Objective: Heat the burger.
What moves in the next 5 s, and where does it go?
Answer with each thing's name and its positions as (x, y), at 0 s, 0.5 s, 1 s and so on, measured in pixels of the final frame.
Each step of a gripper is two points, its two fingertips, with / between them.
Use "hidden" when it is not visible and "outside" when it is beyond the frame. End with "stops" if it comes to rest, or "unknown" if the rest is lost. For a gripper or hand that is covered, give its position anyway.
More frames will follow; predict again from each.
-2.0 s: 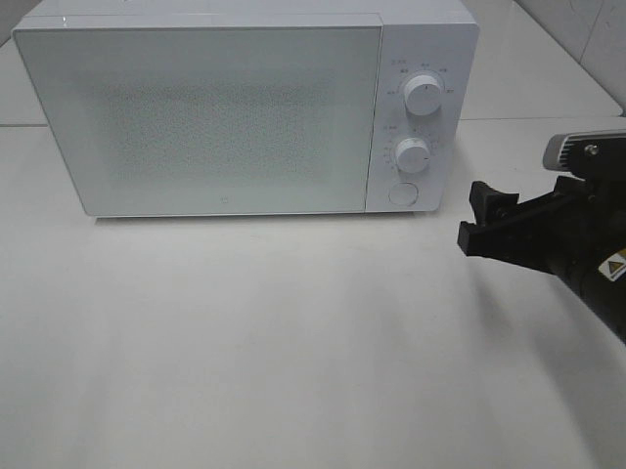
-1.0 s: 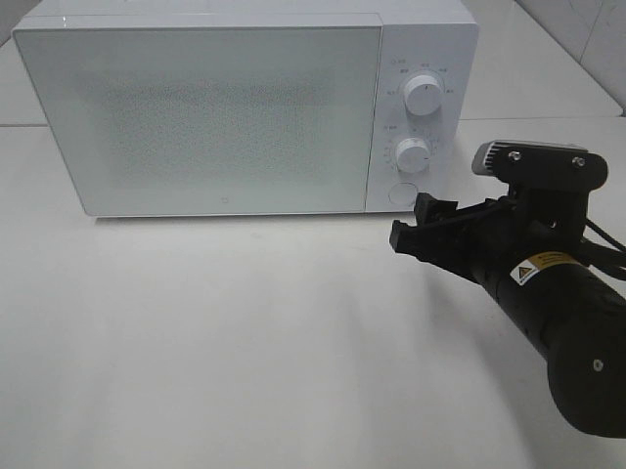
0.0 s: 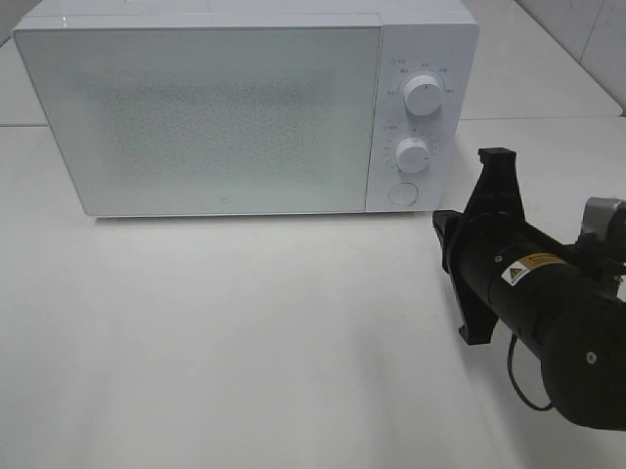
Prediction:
white microwave door: (212, 123) (212, 123) (212, 123) (212, 123) (212, 123) (212, 123) (212, 123) (212, 123) (190, 155) (147, 198) (138, 204)
right gripper: (449, 221)/(449, 226) (432, 210)/(432, 215) (417, 201)/(417, 206) (412, 199)/(412, 204) (406, 197)/(406, 202) (402, 194)/(402, 199) (403, 192)/(403, 197) (402, 190)/(402, 195) stops

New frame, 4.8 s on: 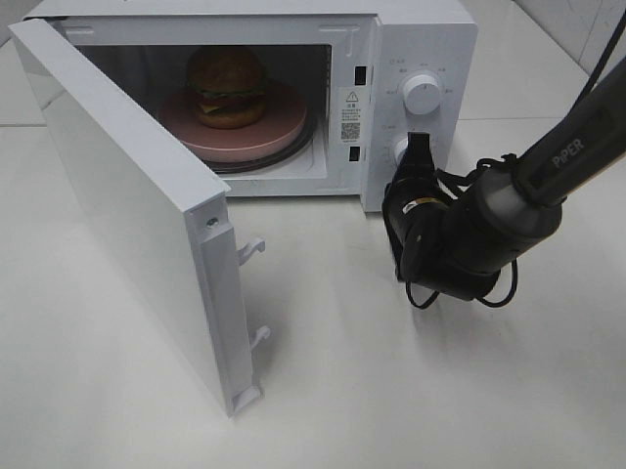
right gripper: (398, 189)/(398, 193) (405, 186)/(405, 191) (405, 191)/(406, 195) (403, 198)/(407, 202) (395, 210)/(401, 212) (409, 198)/(414, 217) (419, 184)/(424, 217) (406, 174)/(412, 210) (357, 166)/(364, 201) (319, 159)/(325, 195) (284, 150)/(290, 187)

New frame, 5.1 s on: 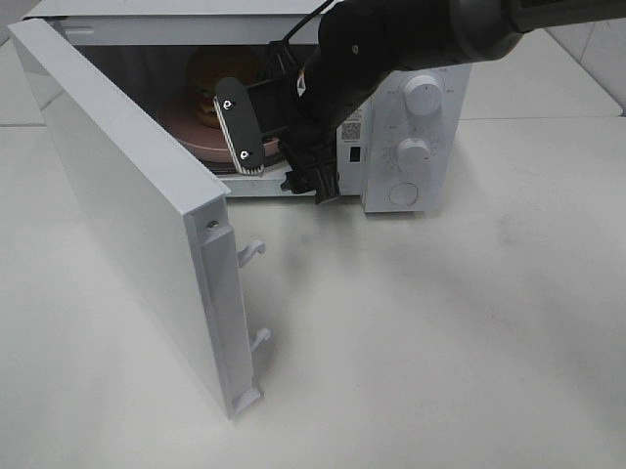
pink plate: (232, 119) (232, 119) (232, 119) (232, 119) (230, 125) (228, 132) (234, 147) (243, 154) (257, 162) (295, 183) (347, 214)
burger: (228, 87) (228, 87) (228, 87) (228, 87) (226, 93) (223, 101) (228, 117) (234, 120) (247, 123) (287, 139) (336, 162)
right gripper: (278, 149)/(285, 185) (259, 144)/(264, 178) (253, 146)/(256, 171) (249, 149)/(251, 164) (249, 154)/(252, 166) (250, 159)/(253, 171) (270, 174)/(273, 186) (290, 181)/(292, 193) (315, 190)/(318, 203) (365, 214)/(368, 229) (436, 254)/(439, 271)

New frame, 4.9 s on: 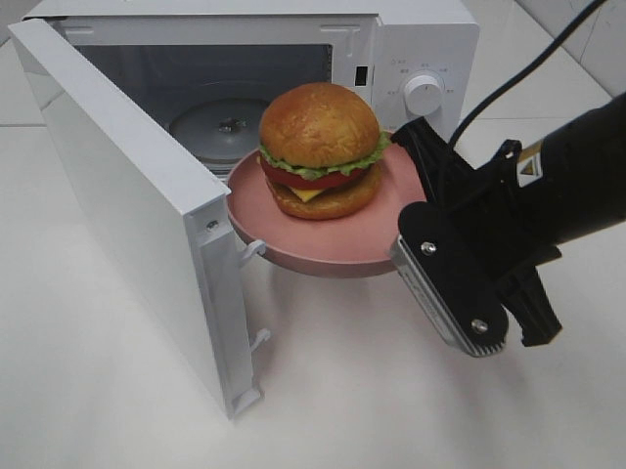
pink plate: (332, 201) (410, 228) (489, 241) (560, 237) (623, 217) (624, 206) hidden hidden hidden hidden hidden
burger: (322, 151) (396, 170) (471, 176) (544, 171) (607, 153) (624, 139) hidden hidden hidden hidden hidden
right gripper: (416, 239)/(420, 256) (485, 285)/(492, 306) (544, 321)/(555, 346) (591, 328)/(602, 355) outside outside outside outside (624, 289)/(624, 306) (624, 306)/(624, 322) (624, 324)/(624, 340)

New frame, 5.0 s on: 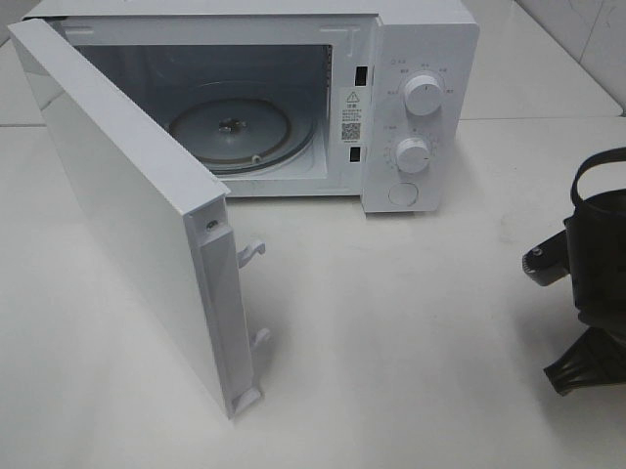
right gripper: (624, 324)/(624, 340) (624, 329)/(624, 344) (620, 340)/(620, 358) (610, 338)/(618, 362) (577, 369)/(624, 342) (593, 351)/(624, 326) (612, 306)/(624, 287) outside outside outside outside

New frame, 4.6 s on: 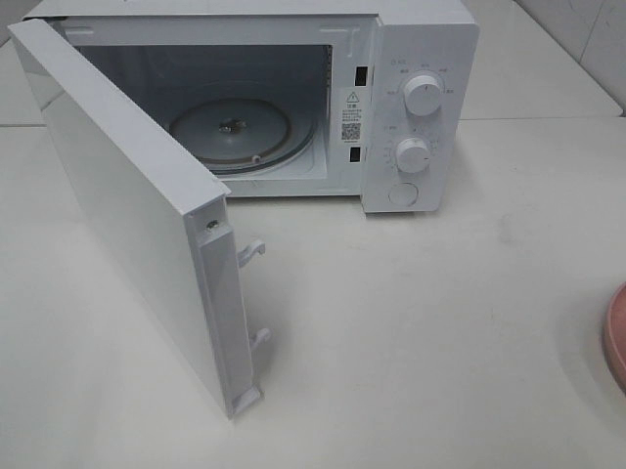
white microwave door: (138, 204) (138, 204) (138, 204) (138, 204) (138, 204) (138, 204) (138, 204) (178, 178) (201, 153) (208, 138) (212, 127)
left gripper: outside outside outside outside outside outside (60, 150)/(66, 155) (127, 119)/(133, 124) (194, 89)/(200, 93) (244, 71)/(250, 75) (281, 60)/(288, 63)

